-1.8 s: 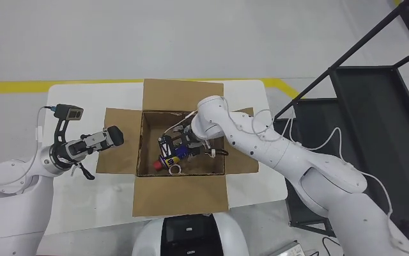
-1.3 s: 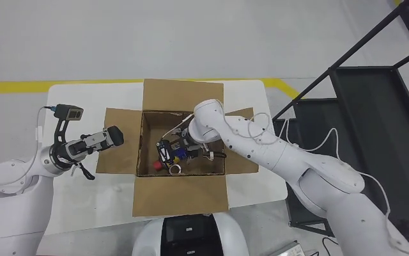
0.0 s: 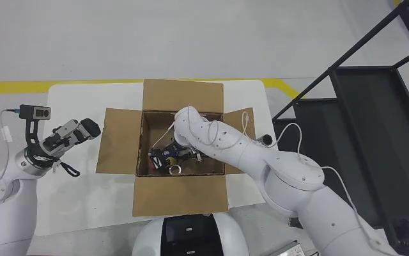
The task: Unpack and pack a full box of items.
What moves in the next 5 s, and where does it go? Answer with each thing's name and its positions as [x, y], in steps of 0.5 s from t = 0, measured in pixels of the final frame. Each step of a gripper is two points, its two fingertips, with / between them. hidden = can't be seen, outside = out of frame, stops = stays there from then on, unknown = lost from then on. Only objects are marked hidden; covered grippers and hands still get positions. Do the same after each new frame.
blue spray can with red cap: [171, 159] [167, 154] [171, 145] [177, 143] [177, 143] [175, 141] [173, 139] [214, 127] [238, 120] stops
robot's left gripper: [99, 123]/[74, 123] [99, 123]/[74, 123] [99, 123]/[74, 123] [99, 123]/[74, 123] [99, 123]/[74, 123] [99, 123]/[74, 123] [99, 123]/[74, 123] [99, 123]/[74, 123] [94, 123]/[77, 118] [103, 139]/[105, 136] [116, 137]/[117, 136]
robot's right gripper: [178, 162]/[172, 149] [175, 157]/[169, 143] [179, 152]/[176, 135] [186, 152]/[186, 134] [186, 152]/[186, 134] [188, 154]/[187, 136] [181, 150]/[180, 131] [225, 132]/[233, 112] [232, 133]/[241, 114] stops

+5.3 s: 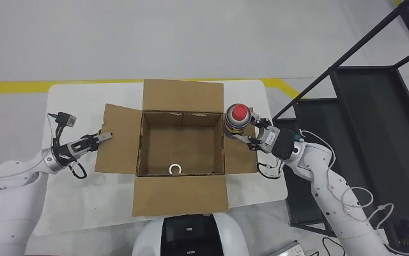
open cardboard box: [181, 145] [169, 143] [157, 141] stops
blue spray can with red cap: [238, 120] [253, 119] [268, 117] [271, 117] [270, 120] [273, 139] [273, 147] [274, 149] [276, 155] [274, 154] [271, 157]
silver metal ring: [175, 170] [165, 168] [155, 166] stops
robot's left gripper: [113, 133]/[113, 133] [92, 128]/[92, 127] [82, 131]/[78, 129] [85, 137]/[67, 130] stops
robot's right gripper: [232, 133]/[241, 114] [232, 133]/[241, 114] [258, 123]/[271, 108] [263, 126]/[276, 112] [262, 126]/[275, 113] [267, 149]/[279, 138] [266, 154]/[278, 145] [263, 157]/[276, 147] [271, 159]/[284, 152] [267, 158]/[280, 152] [265, 160]/[277, 155]

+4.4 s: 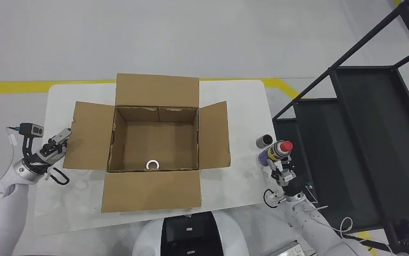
open cardboard box: [155, 140] [155, 140] [155, 140] [155, 140] [155, 140] [155, 140] [155, 140] [155, 140] [155, 140] [155, 140] [167, 141]
blue spray can with red cap: [275, 153] [272, 156] [269, 160] stops
silver metal ring: [153, 166] [153, 166] [153, 166] [153, 166] [153, 166] [153, 166] [153, 166] [153, 166] [153, 166] [153, 166] [164, 166]
robot's left gripper: [85, 137]/[67, 130] [85, 137]/[67, 130] [85, 137]/[67, 130] [85, 137]/[67, 130] [85, 137]/[67, 130] [85, 137]/[67, 130] [85, 137]/[67, 130] [85, 137]/[67, 130] [85, 137]/[67, 130] [81, 134]/[64, 127] [100, 135]/[94, 130]
robot's right gripper: [268, 157]/[281, 151] [266, 159]/[278, 153] [262, 164]/[276, 158] [258, 174]/[285, 159] [269, 172]/[302, 154] [266, 169]/[304, 145] [266, 169]/[305, 145] [245, 164]/[274, 128] [240, 173]/[263, 132] [235, 177]/[255, 132] [217, 177]/[227, 130]

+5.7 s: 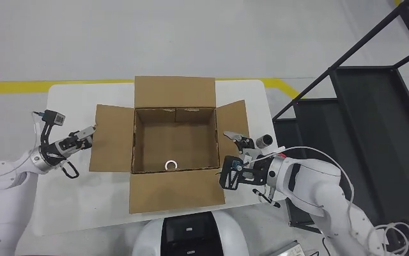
robot's left gripper: [103, 135]/[93, 129] [93, 135]/[77, 130] stops
robot's right gripper: [216, 176]/[227, 129] [203, 169]/[207, 122] [196, 162]/[201, 116] [196, 160]/[200, 114] [177, 159]/[179, 116] [168, 158]/[168, 120] [167, 159]/[169, 122] [169, 167]/[169, 132] [170, 169]/[170, 136] [169, 168]/[169, 145] [168, 161]/[168, 146]

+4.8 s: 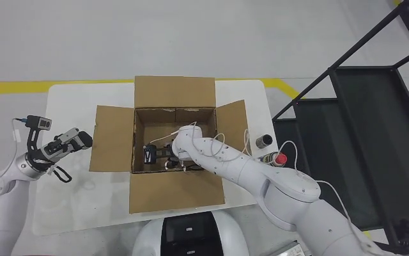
silver metal ring: [171, 166] [169, 157] [169, 151] [169, 142] [175, 140] [186, 142] [200, 144] [225, 152] [252, 173] [249, 184] [245, 186]
robot's right gripper: [169, 164]/[169, 146] [168, 151]/[168, 149] [168, 146]/[168, 145] [168, 136]/[168, 136] [172, 134]/[172, 133] [177, 136]/[177, 135] [180, 135]/[181, 134] [231, 142]/[231, 142] [253, 166]/[253, 166] [250, 178]/[250, 178] [247, 181]/[247, 180]

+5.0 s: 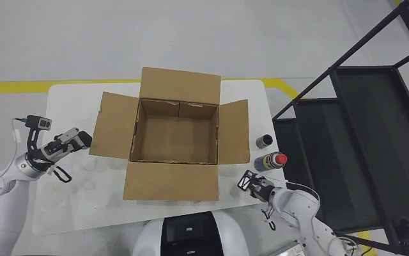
silver metal ring: [245, 186] [243, 188] [241, 188] [240, 188] [240, 188] [240, 188] [240, 188] [241, 187] [240, 188] [237, 189] [236, 190]
robot's right gripper: [247, 181]/[247, 180] [244, 183]/[245, 182] [238, 195]/[254, 171] [235, 196]/[253, 167] [235, 196]/[253, 167] [235, 198]/[252, 170] [238, 189]/[245, 178] [239, 187]/[243, 180] [244, 185]/[244, 185] [240, 183]/[240, 182] [234, 183]/[235, 183]

